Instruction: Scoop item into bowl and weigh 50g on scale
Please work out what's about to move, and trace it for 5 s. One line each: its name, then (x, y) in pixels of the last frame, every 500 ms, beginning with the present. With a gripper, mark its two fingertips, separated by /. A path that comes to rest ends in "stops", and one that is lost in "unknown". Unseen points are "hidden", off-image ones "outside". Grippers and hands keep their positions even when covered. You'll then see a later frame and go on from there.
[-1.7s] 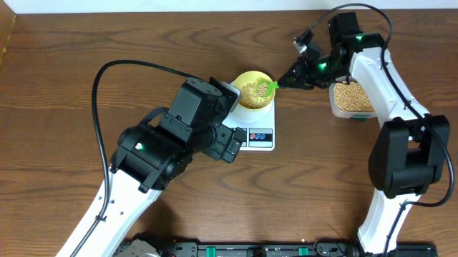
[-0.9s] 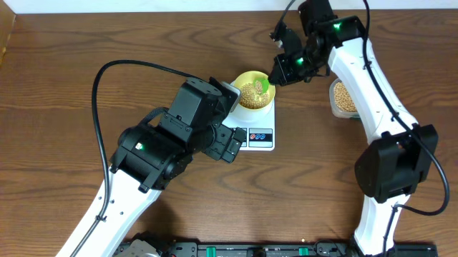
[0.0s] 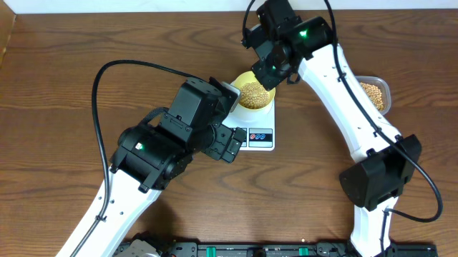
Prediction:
green plastic scoop: hidden hidden hidden (351, 72) (368, 86) (367, 95) (363, 97) (368, 96) (375, 91) (380, 79) (369, 63)
robot's right gripper: (266, 75)/(266, 75) (267, 75)/(267, 75) (302, 59)/(302, 59) (356, 67)/(356, 67) (371, 83)/(371, 83) (354, 92)/(354, 92) (364, 92)/(364, 92) (373, 96)/(373, 96) (385, 89)/(385, 89) (394, 80)/(394, 80) (386, 65)/(386, 65)

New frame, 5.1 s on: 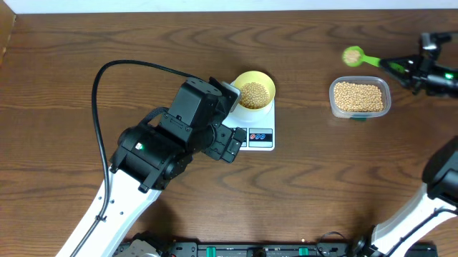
green plastic scoop: (366, 59) (291, 54) (272, 67) (263, 83) (268, 82) (269, 82) (267, 83) (264, 84) (264, 84) (264, 83) (266, 79)
robot's right gripper: (375, 61)/(375, 61) (305, 55)/(305, 55) (285, 65)/(285, 65) (269, 84)/(269, 84) (276, 83)/(276, 83) (272, 80)/(272, 80) (272, 80)/(272, 80) (268, 82)/(268, 82) (268, 82)/(268, 82) (268, 82)/(268, 82) (271, 78)/(271, 78)

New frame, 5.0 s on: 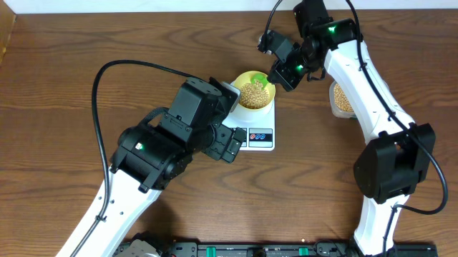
green plastic scoop: (266, 79) (261, 78) (261, 78) (261, 78) (261, 78) (262, 78) (264, 74) (279, 61) (364, 54) (371, 57) (371, 68)
robot's right gripper: (271, 78)/(271, 78) (266, 78)/(266, 78) (266, 78)/(266, 78) (266, 78)/(266, 78) (266, 78)/(266, 78) (267, 78)/(267, 78) (268, 75)/(268, 75) (289, 59)/(289, 59) (380, 49)/(380, 49) (374, 56)/(374, 56) (374, 64)/(374, 64)

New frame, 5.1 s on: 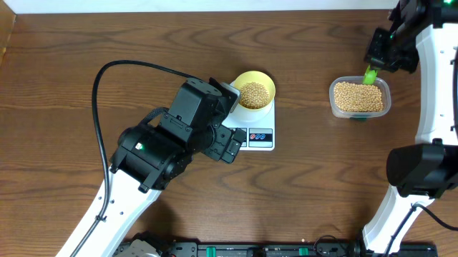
green plastic scoop: (372, 71) (364, 91) (362, 91) (359, 90) (362, 92) (368, 99) (368, 101) (368, 101) (374, 91) (366, 70) (339, 47)
robot's right gripper: (374, 68)/(374, 68) (364, 86)/(364, 86) (361, 90)/(361, 90) (358, 86)/(358, 86) (366, 87)/(366, 87) (375, 98)/(375, 98) (375, 100)/(375, 100) (377, 100)/(377, 100) (383, 90)/(383, 90) (377, 71)/(377, 71) (349, 49)/(349, 49)

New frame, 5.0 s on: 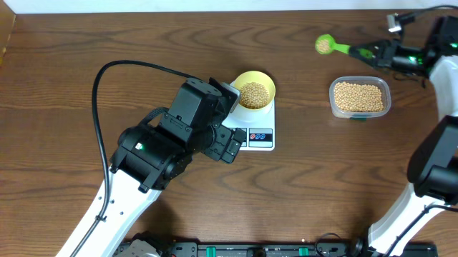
green plastic scoop: (339, 47) (304, 38) (284, 45) (271, 53) (272, 67) (270, 76) stops
robot's right gripper: (349, 49)/(349, 49) (314, 41)/(314, 41) (292, 46)/(292, 46) (281, 54)/(281, 54) (281, 66)/(281, 66) (278, 74)/(278, 74) stops

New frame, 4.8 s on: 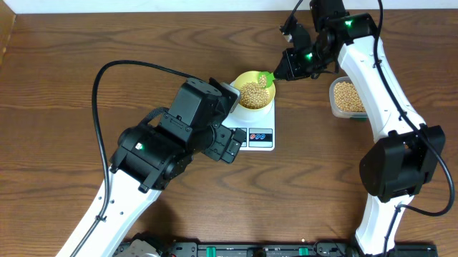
robot's right gripper: (277, 75)/(277, 75) (274, 77)/(274, 77) (274, 77)/(274, 77) (274, 75)/(274, 75) (274, 75)/(274, 75) (274, 75)/(274, 75) (268, 78)/(268, 78) (270, 79)/(270, 79) stops

